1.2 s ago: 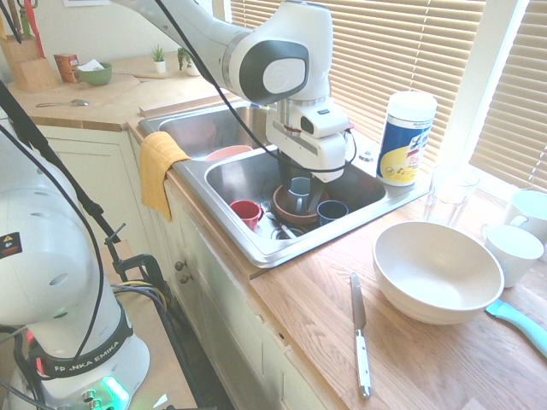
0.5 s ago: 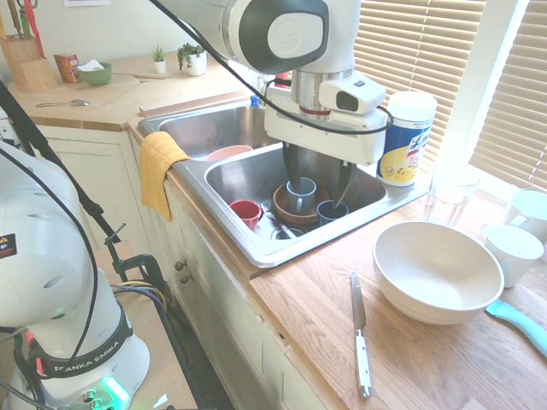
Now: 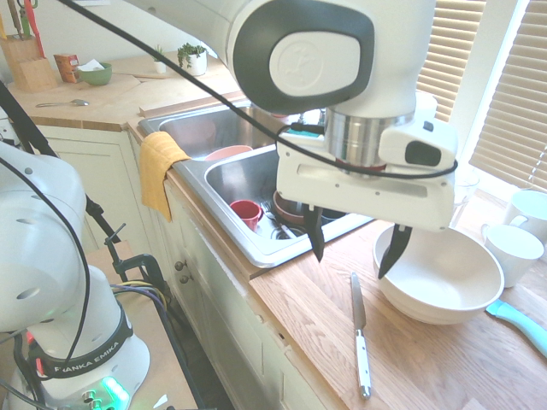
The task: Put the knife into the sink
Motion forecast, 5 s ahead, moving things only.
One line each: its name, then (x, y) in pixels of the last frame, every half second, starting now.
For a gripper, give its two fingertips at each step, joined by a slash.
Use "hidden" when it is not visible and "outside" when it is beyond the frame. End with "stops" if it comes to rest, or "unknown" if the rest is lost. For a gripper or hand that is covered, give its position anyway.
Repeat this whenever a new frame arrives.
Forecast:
white-handled knife: (360, 334) (360, 334) (360, 334) (360, 334) (368, 332) (358, 325) (344, 309) (331, 251) (305, 179) (290, 174) (291, 192)
gripper: (381, 278)/(325, 262) (373, 347)/(319, 325) (384, 369)/(330, 346) (387, 369)/(343, 352) (375, 369)/(354, 360) (368, 366)/(363, 364) (331, 351)/(327, 350) (330, 289)/(326, 288) (292, 196)/(290, 195) (272, 185)/(271, 184) (261, 206)/(260, 205)

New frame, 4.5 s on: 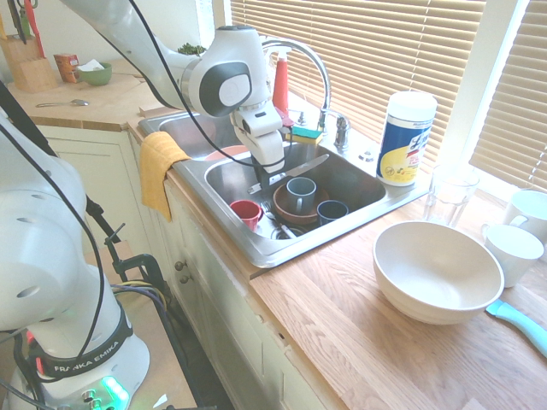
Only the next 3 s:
white-handled knife: (289, 173) (291, 193) (293, 213) (296, 218) stops
gripper: (270, 186)/(269, 184) (261, 207)/(260, 206) (276, 224)/(275, 223) (279, 231)/(278, 230) (280, 234)/(279, 233) (284, 226)/(279, 220) (289, 223)/(279, 212)

